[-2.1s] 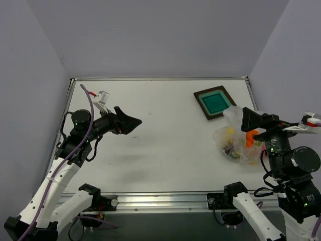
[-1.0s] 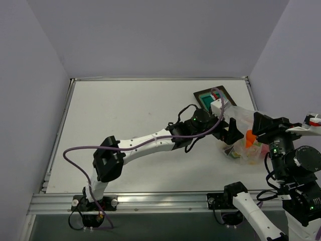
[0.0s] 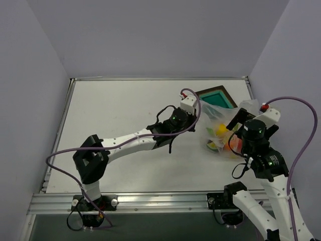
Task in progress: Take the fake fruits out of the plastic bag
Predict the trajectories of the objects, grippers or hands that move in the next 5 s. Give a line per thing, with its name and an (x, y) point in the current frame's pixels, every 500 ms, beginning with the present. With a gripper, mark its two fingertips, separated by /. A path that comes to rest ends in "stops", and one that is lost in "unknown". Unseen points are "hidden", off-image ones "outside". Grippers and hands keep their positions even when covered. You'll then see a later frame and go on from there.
clear printed plastic bag: (229, 128) (210, 133) (210, 136) (206, 135) (204, 134) (205, 134) (206, 136) stops
dark red apple: (213, 145) (196, 145) (199, 146) (196, 149) (195, 150) (196, 150) (196, 150) (194, 150) (194, 150) (197, 152) (198, 154)
yellow pear: (222, 130) (203, 130) (200, 130) (196, 129) (194, 129) hidden (195, 131) (191, 131) stops
smaller orange: (230, 142) (214, 139) (212, 138) (207, 137) (204, 137) (204, 138) (203, 138) stops
larger orange: (236, 134) (219, 131) (214, 130) (211, 128) stops
bright red apple: (241, 147) (227, 146) (224, 146) (220, 146) (218, 147) (218, 147) (219, 146) (220, 144) (219, 146) (217, 150) (218, 151)
robot's left gripper: (198, 119)/(198, 119) (183, 126)/(183, 126) (178, 135)/(178, 135) (168, 139)/(178, 142) (188, 143)/(194, 146) (187, 122)/(198, 129) (189, 132)/(189, 132) (177, 125)/(177, 125) (178, 131)/(178, 131) (181, 130)/(181, 130) (183, 131)/(183, 131)
robot's right gripper: (235, 119)/(253, 129) (234, 127)/(235, 127) (231, 135)/(231, 135) (228, 132)/(228, 132) (222, 131)/(222, 131) (223, 129)/(223, 129) (225, 131)/(225, 131) (230, 130)/(230, 130) (232, 139)/(233, 139) (234, 124)/(244, 136) (238, 120)/(241, 122)

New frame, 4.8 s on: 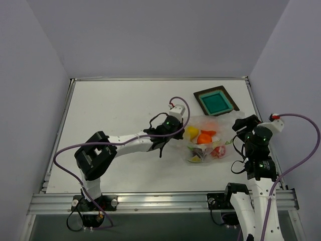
dark red apple: (198, 154) (198, 154) (198, 154) (201, 155) (201, 155) (199, 151) (197, 146) (199, 143) (199, 122) (217, 92) (216, 97)
robot's left gripper: (184, 130)/(184, 130) (183, 131)/(183, 131) (183, 131)/(183, 131) (182, 138)/(182, 138) (182, 140)/(182, 140) (188, 128)/(188, 128) (185, 135)/(185, 135) (184, 139)/(184, 139) (185, 141)/(185, 141) (183, 140)/(183, 140) (181, 141)/(181, 141)
robot's right gripper: (237, 121)/(244, 127) (238, 114)/(242, 117) (200, 134)/(200, 134) (204, 123)/(205, 123) (197, 133)/(206, 135) (192, 145)/(204, 148) (190, 144)/(201, 148) (195, 135)/(205, 140) (190, 105)/(199, 108) (220, 74)/(231, 80) (213, 93)/(222, 98)

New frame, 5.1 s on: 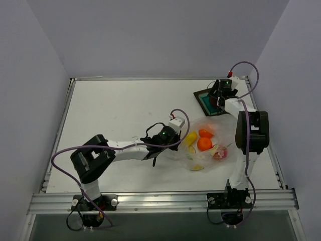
clear printed plastic bag: (206, 143) (205, 143) (202, 143) (201, 143) (200, 142) stops
yellow pear: (191, 139) (190, 139) (187, 140) (187, 141) (187, 143) (186, 142) (186, 140) (186, 142) (186, 143) (187, 141) (192, 120)
smaller orange: (204, 144) (203, 145) (201, 145) hidden hidden hidden hidden (198, 146) (198, 146) (197, 148) (196, 149)
bright red apple: (220, 153) (219, 153) hidden hidden hidden hidden hidden (213, 152) stops
robot's left gripper: (180, 142)/(180, 142) (179, 141)/(179, 141) (177, 141)/(177, 141) (177, 140)/(177, 140) (176, 140)/(176, 140) (175, 140)/(175, 140) (175, 139)/(175, 139) (175, 139)/(175, 139) (174, 139)/(174, 139) (174, 139)/(174, 139) (172, 136)/(172, 136)
robot's right gripper: (212, 93)/(222, 99) (217, 76)/(229, 83) (188, 137)/(190, 137) (186, 137)/(193, 140) (185, 130)/(195, 134) (183, 133)/(193, 137) (183, 133)/(190, 135) (179, 131)/(189, 132) (179, 134)/(190, 135) (183, 133)/(193, 134) (184, 118)/(193, 119)

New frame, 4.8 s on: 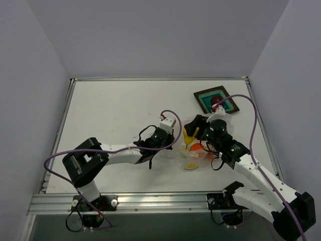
yellow pear: (189, 136) (201, 105) (220, 106) (231, 106) stops
smaller orange: (197, 149) (194, 149) (194, 149) (194, 149) (194, 149) (194, 149) (194, 149) hidden hidden (195, 137) (217, 99)
robot's right gripper: (186, 126)/(195, 128) (215, 77)/(224, 82) (236, 93)/(243, 101) (231, 100)/(237, 107) (227, 97)/(236, 107) (231, 96)/(236, 101) (186, 132)/(189, 133) (187, 144)/(200, 147) (188, 145)/(201, 148) (189, 132)/(200, 136) (212, 88)/(224, 95)

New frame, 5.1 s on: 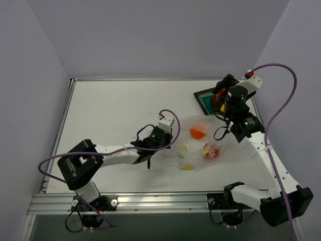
smaller orange: (220, 92) (213, 101) (208, 103) (207, 102) (208, 102) (208, 102) (209, 102) (209, 102) (209, 102) (209, 102) hidden
larger orange: (198, 131) (197, 131) (196, 131) (196, 131) (196, 131) hidden (198, 133) (198, 132) (196, 130) (192, 123) (197, 101)
bright red apple: (211, 151) (209, 150) (209, 151) (209, 151) (209, 151) hidden (215, 151) (215, 151) (215, 151) (209, 149) (205, 147)
robot's left gripper: (172, 136)/(172, 136) (168, 136)/(168, 136) (169, 136)/(169, 136) (170, 137)/(170, 137) (170, 137)/(170, 137) (171, 137)/(171, 137) (175, 140)/(175, 140) (177, 142)/(177, 142) (177, 142)/(177, 142) (174, 140)/(174, 140) (169, 137)/(169, 137)
robot's right gripper: (218, 84)/(230, 92) (211, 96)/(221, 101) (205, 98)/(216, 103) (201, 94)/(214, 99) (205, 90)/(210, 92) (187, 136)/(189, 136) (191, 132)/(201, 136) (194, 123)/(205, 129) (193, 126)/(203, 131) (186, 139)/(197, 142) (193, 99)/(204, 102)

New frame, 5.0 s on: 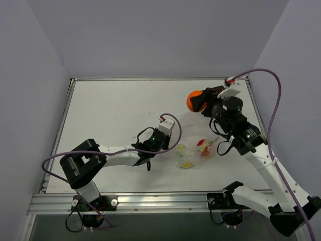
clear printed plastic bag: (193, 140) (190, 137) (190, 137) (190, 137) (193, 138) (195, 140) (199, 141) (203, 144) (202, 146) stops
larger orange: (197, 101) (218, 96) (215, 106) (214, 107) stops
bright red apple: (205, 147) (198, 144) (199, 144) (199, 144) (201, 145) (205, 146) hidden (206, 150) (202, 150) (197, 149) (193, 142)
robot's left gripper: (169, 137)/(169, 137) (165, 136)/(165, 136) (166, 136)/(166, 136) (167, 137)/(167, 137) (169, 139)/(169, 139) (173, 144)/(173, 144) (174, 142)/(174, 142) (174, 139)/(174, 139) stops
robot's right gripper: (193, 99)/(204, 101) (216, 92)/(226, 98) (212, 107)/(221, 112) (210, 105)/(219, 110) (209, 99)/(223, 106) (209, 104)/(212, 105) (190, 141)/(192, 142) (208, 141)/(212, 143) (200, 143)/(213, 150) (193, 145)/(204, 149) (187, 134)/(198, 138)

